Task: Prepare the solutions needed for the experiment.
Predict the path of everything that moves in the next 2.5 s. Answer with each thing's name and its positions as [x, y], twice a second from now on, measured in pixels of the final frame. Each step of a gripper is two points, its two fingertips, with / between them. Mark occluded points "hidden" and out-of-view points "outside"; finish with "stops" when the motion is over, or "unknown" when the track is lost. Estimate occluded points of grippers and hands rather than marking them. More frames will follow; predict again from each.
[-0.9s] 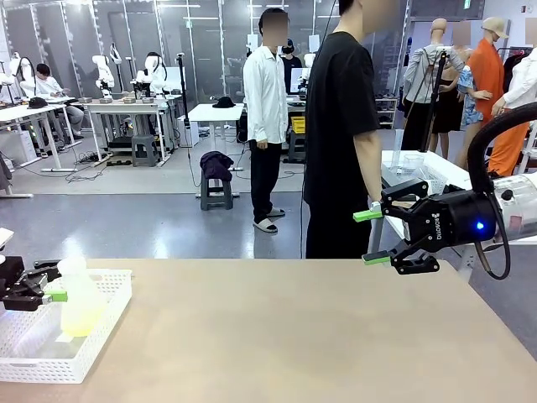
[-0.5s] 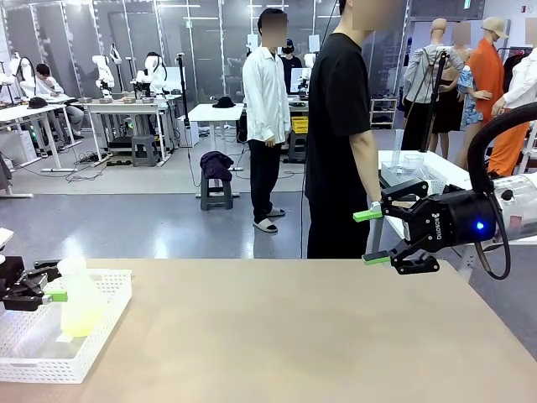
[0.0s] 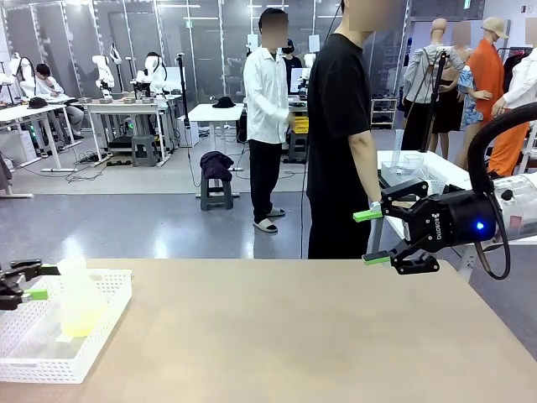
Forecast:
robot's left gripper: [47, 296]/[60, 271] [12, 275]/[31, 256] outside/[35, 226] [48, 180]/[84, 208] [104, 185]/[130, 227] [104, 187]/[130, 229]

